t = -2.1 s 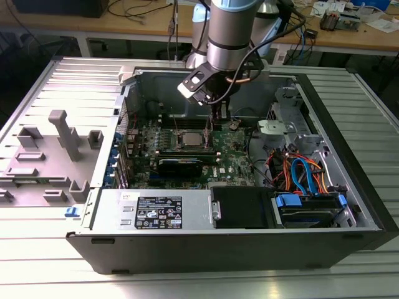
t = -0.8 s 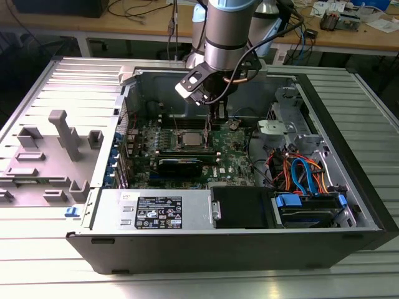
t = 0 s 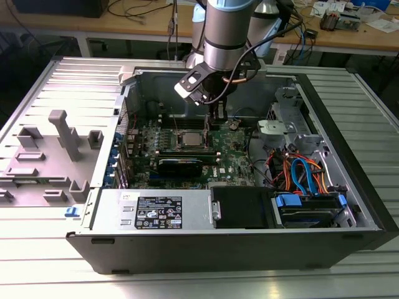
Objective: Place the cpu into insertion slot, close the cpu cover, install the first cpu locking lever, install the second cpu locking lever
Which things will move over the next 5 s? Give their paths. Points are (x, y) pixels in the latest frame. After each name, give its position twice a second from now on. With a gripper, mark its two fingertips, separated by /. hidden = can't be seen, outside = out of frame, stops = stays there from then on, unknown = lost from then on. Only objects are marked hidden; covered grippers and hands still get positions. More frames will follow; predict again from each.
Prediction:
metal CPU socket cover: (205, 134) (202, 135) (199, 137) (196, 138) (193, 139) stops
gripper: (213, 128)/(213, 128) (213, 128)/(213, 128) (213, 128)/(213, 128) (212, 128)/(212, 128) (208, 128)/(208, 128) (206, 128)/(206, 128) (205, 128)/(205, 128) (205, 128)/(205, 128) (204, 128)/(204, 128) stops

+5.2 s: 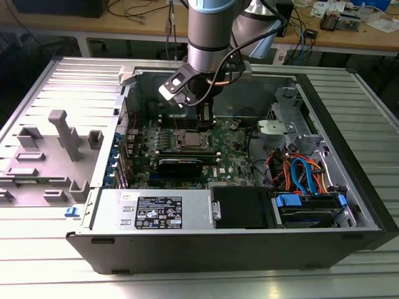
metal CPU locking lever: (199, 125) (198, 125) (198, 126) (198, 126) (198, 126) (197, 126) (196, 127) (195, 128) stops
gripper: (202, 130)/(202, 130) (199, 130)/(199, 130) (197, 130)/(197, 130) (197, 130)/(197, 130) (197, 130)/(197, 130) (196, 131)/(196, 130) (193, 131)/(193, 131) (190, 132)/(190, 131) (187, 133)/(187, 133) (185, 135)/(185, 135) (184, 138)/(184, 138)

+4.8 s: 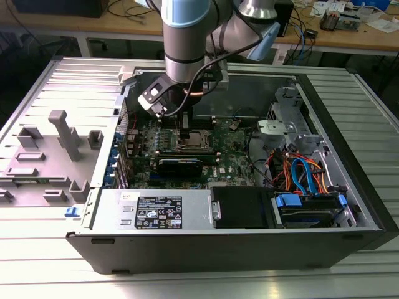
gripper: (185, 136)/(185, 136) (184, 139)/(184, 139) (184, 138)/(184, 138) (187, 138)/(187, 137) (192, 138)/(192, 138) stops

